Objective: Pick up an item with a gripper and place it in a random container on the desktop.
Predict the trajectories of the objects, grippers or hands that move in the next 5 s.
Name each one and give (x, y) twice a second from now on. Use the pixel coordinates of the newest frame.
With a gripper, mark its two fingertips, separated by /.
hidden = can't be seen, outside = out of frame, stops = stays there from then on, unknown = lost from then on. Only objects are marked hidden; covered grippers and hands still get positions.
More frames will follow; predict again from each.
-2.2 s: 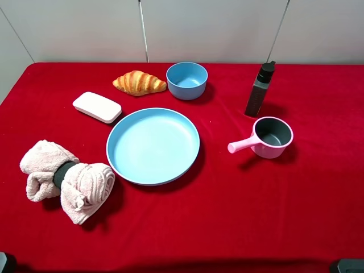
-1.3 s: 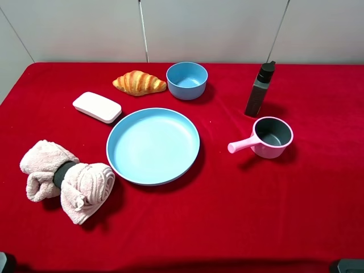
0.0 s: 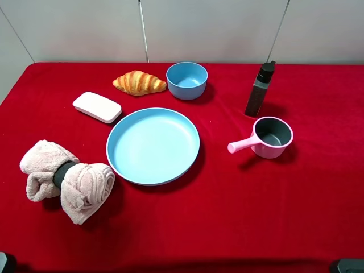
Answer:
black robot gripper: outside (27, 55)/(24, 51) (73, 49)/(70, 38) (107, 57)/(105, 42) (122, 76)/(122, 59) (125, 87)/(125, 70) (134, 89)/(134, 73) (139, 97)/(138, 81) (139, 97)/(138, 82) (138, 95)/(138, 83) (138, 93)/(137, 81)

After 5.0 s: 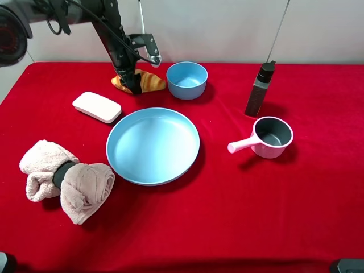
striped croissant: (138, 82) (128, 71) (123, 60) (127, 55) (134, 68) (142, 80) (150, 96) (152, 125) (155, 134) (155, 137) (156, 140)
black robot gripper: (138, 93)/(136, 81) (128, 83)/(128, 70) (124, 72)/(124, 59) (128, 68)/(128, 54) (135, 81)/(135, 66) (142, 95)/(142, 79) (150, 111)/(150, 94) (151, 140)/(152, 123) (154, 149)/(154, 132) (156, 152)/(155, 134) (156, 154)/(156, 135)

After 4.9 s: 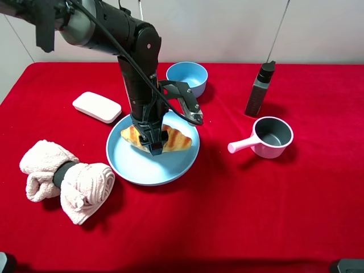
striped croissant: (156, 139) (156, 144) (155, 148) stops
black robot gripper: (156, 154)/(156, 136) (155, 155)/(154, 130) (151, 147)/(151, 118) (142, 121)/(143, 93) (128, 96)/(129, 69) (77, 88)/(75, 65) (37, 88)/(33, 71) outside outside outside outside

